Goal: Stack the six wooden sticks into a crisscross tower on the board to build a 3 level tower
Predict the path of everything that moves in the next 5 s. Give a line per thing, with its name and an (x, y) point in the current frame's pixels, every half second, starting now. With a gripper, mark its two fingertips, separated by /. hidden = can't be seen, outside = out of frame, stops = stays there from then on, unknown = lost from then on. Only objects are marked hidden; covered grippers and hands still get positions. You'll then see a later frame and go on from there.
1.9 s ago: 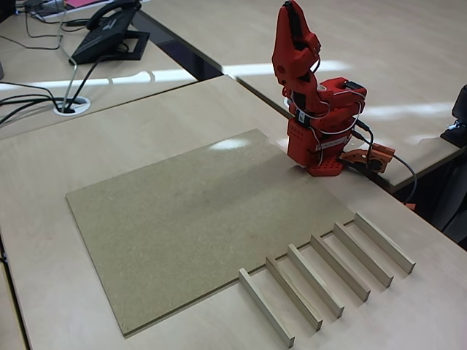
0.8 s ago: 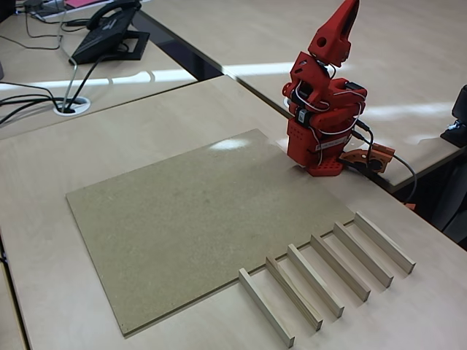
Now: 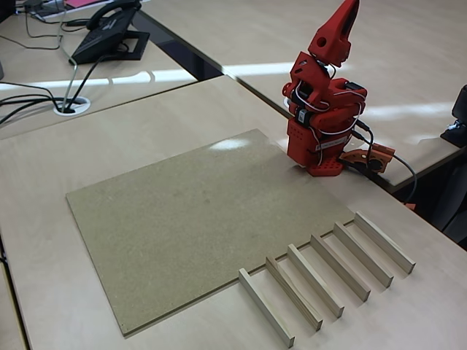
gripper: outside outside outside outside outside (442, 123)/(442, 123) (405, 180)/(394, 185) (391, 203)/(381, 208) (388, 222)/(377, 229) (393, 231)/(383, 239) (395, 236)/(382, 245)

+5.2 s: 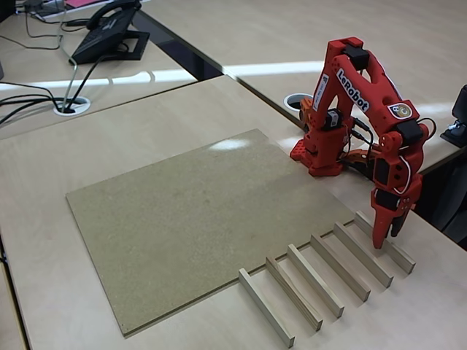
wooden stick: (385, 242) (386, 240) (384, 231) (356, 211) (254, 204) (198, 210) (191, 212) (188, 214) stops
gripper: (394, 237)/(382, 247) (393, 241)/(392, 242) (397, 236)/(397, 236) (362, 212)/(362, 212) (252, 206)/(251, 206) (200, 209)/(199, 209) (193, 210)/(192, 211) (195, 214)/(182, 218) (202, 211)/(181, 220) (227, 193)/(204, 199) (312, 212)/(292, 219)

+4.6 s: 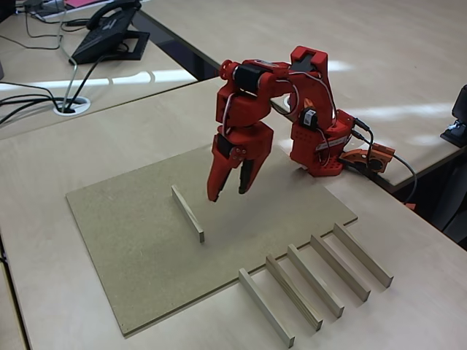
wooden stick: (363, 254) (363, 254) (363, 254) (363, 254) (363, 254) (363, 254) (365, 250) (368, 245) (368, 239) (321, 219) (262, 196)
gripper: (242, 194)/(220, 200) (324, 215)/(305, 223) (374, 233)/(358, 242) (374, 235)/(360, 245) (373, 242)/(359, 251) (374, 250)/(360, 259) (373, 258)/(366, 262) (368, 259)/(368, 260) (378, 247)/(378, 248) (320, 229)/(319, 230) (264, 202)/(263, 202)

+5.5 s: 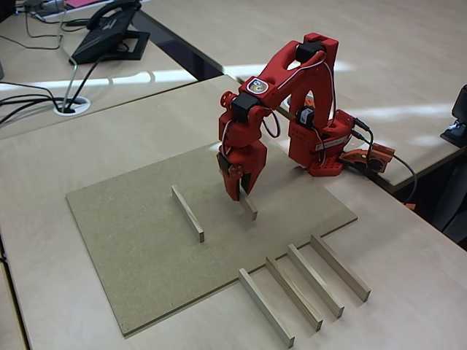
gripper: (242, 198)/(241, 198) (239, 201)/(238, 201) (236, 201)/(235, 201) (241, 203)/(229, 206) (241, 196)/(224, 201) (274, 193)/(253, 197) (336, 233)/(317, 239) (350, 253)/(332, 260) (350, 260)/(334, 266) (348, 265)/(332, 271) (352, 272)/(349, 273)

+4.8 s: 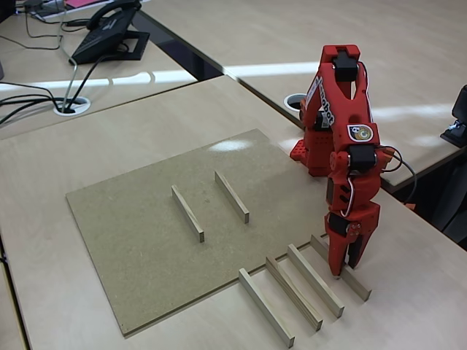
wooden stick: (341, 267) (344, 265) (327, 246) (276, 209) (229, 177) (203, 168) (199, 175) (200, 177) (200, 178) stops
gripper: (352, 270)/(342, 274) (350, 273)/(350, 273) (353, 258)/(353, 258) (258, 211)/(258, 211) (213, 173)/(212, 173) (193, 171)/(193, 170) (193, 183)/(193, 183) (191, 183)/(191, 182) (192, 183)/(191, 182) (192, 185)/(190, 183) (189, 187)/(183, 181)

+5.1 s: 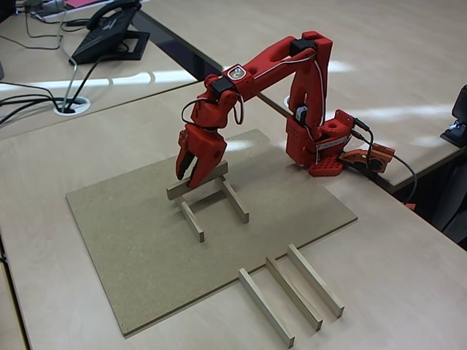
wooden stick: (315, 280) (315, 280) (315, 280) (315, 280) (315, 280) (315, 280) (315, 280) (315, 280) (316, 280) (315, 268) (310, 239)
gripper: (187, 187)/(181, 180) (181, 186)/(172, 178) (205, 181)/(196, 176) (266, 218)/(259, 217) (312, 241)/(302, 244) (332, 258)/(319, 263) (330, 270)/(316, 276) (325, 272)/(311, 278) (324, 279)/(310, 285) (324, 283)/(323, 283) (319, 255)/(318, 255)

